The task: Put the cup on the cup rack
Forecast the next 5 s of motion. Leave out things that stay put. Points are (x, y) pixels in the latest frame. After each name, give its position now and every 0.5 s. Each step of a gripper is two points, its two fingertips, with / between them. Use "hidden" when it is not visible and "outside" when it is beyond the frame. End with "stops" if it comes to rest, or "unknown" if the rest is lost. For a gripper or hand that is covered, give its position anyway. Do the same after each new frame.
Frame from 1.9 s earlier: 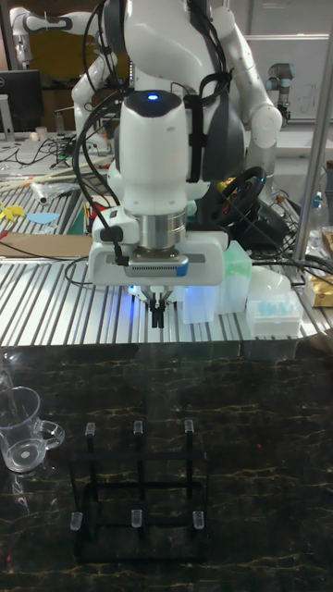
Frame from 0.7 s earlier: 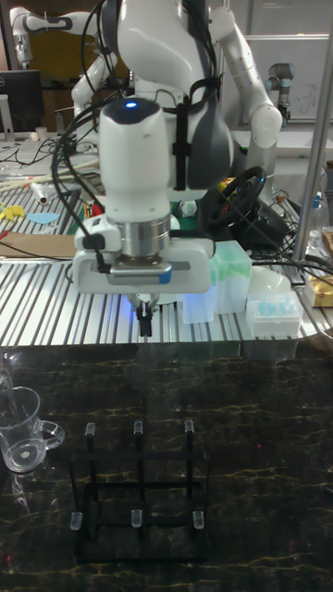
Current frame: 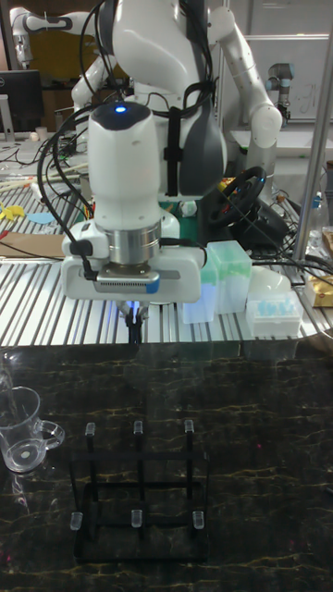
black two-finger gripper: (132, 344)/(138, 344) (130, 350)/(137, 350) (127, 352)/(134, 353) (125, 353)/(132, 354) (122, 356)/(129, 357) (115, 361)/(121, 362) (107, 367)/(114, 368) (91, 373)/(97, 374) (68, 380)/(75, 381) (46, 386)/(53, 387) (45, 388)/(52, 389)

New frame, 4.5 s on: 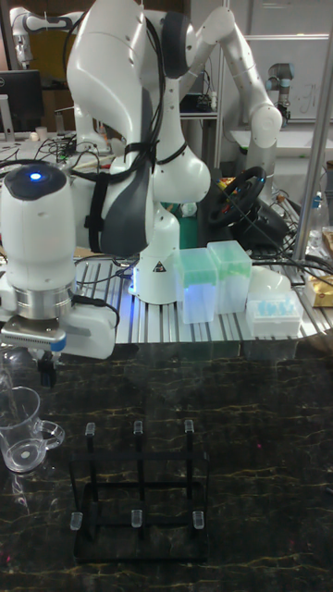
clear plastic cup with handle: (24, 431) (24, 431) (24, 431) (24, 431) (24, 431) (24, 431) (24, 431) (24, 431) (24, 431) (28, 429) (32, 427)
black two-finger gripper: (46, 386)/(53, 387) (45, 388)/(52, 389) (45, 390)/(51, 391) (44, 391)/(51, 392) (41, 392)/(47, 393) (33, 396)/(39, 397) (25, 400)/(31, 400) (20, 403)/(26, 404) (27, 407)/(34, 408) (41, 405)/(48, 406) (55, 403)/(62, 404)

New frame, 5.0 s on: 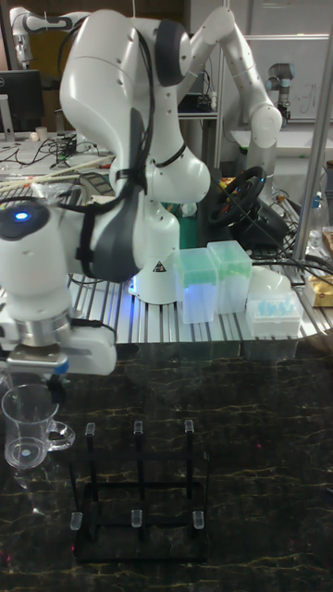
clear plastic cup with handle: (32, 427) (29, 428) (26, 430) (24, 431) (24, 431) (24, 431) (36, 426) (47, 422) (54, 417) (52, 413) (51, 408)
black two-finger gripper: (55, 403)/(62, 404) (58, 398)/(65, 399) (61, 394)/(68, 395) (58, 393)/(65, 394) (36, 399)/(43, 400) (19, 404)/(26, 405) (36, 397)/(42, 398) (52, 390)/(59, 392) (64, 385)/(70, 386) (67, 380)/(74, 381) (71, 374)/(77, 376)

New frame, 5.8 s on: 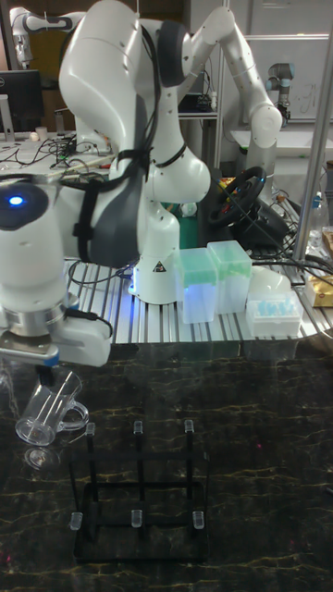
black two-finger gripper: (45, 385)/(52, 387) (38, 385)/(56, 388) (29, 384)/(62, 390) (21, 384)/(68, 392) (18, 392)/(64, 404) (19, 406)/(54, 423) (20, 410)/(52, 429) (22, 412)/(53, 431) (23, 413)/(54, 432) (24, 412)/(55, 431) (25, 411)/(56, 431)

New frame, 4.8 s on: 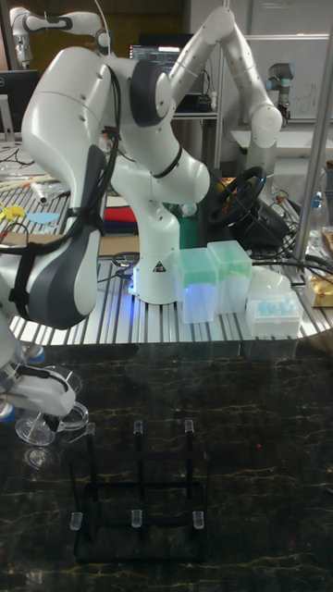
black two-finger gripper: (25, 411)/(55, 431) (26, 411)/(56, 432) (27, 413)/(58, 433) (29, 415)/(59, 435) (29, 416)/(59, 437) (28, 418)/(59, 438) (28, 420)/(59, 440) (28, 421)/(59, 441) stops

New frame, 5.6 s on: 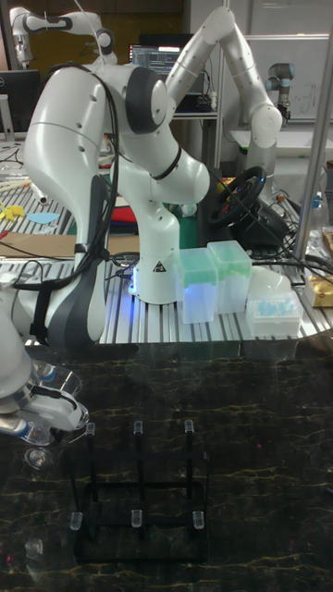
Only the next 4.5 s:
clear plastic cup with handle: (51, 407) (51, 407) (51, 407) (52, 406) (53, 404) (54, 385) (56, 370) (58, 351) (57, 339) (66, 355)
black two-finger gripper: (27, 422)/(59, 442) (28, 423)/(58, 442) (28, 423)/(57, 441) (29, 422)/(57, 439) (30, 419)/(58, 436) (29, 402)/(58, 419) (27, 385)/(59, 404) (25, 363)/(60, 385) (15, 349)/(55, 372) (18, 361)/(58, 388)

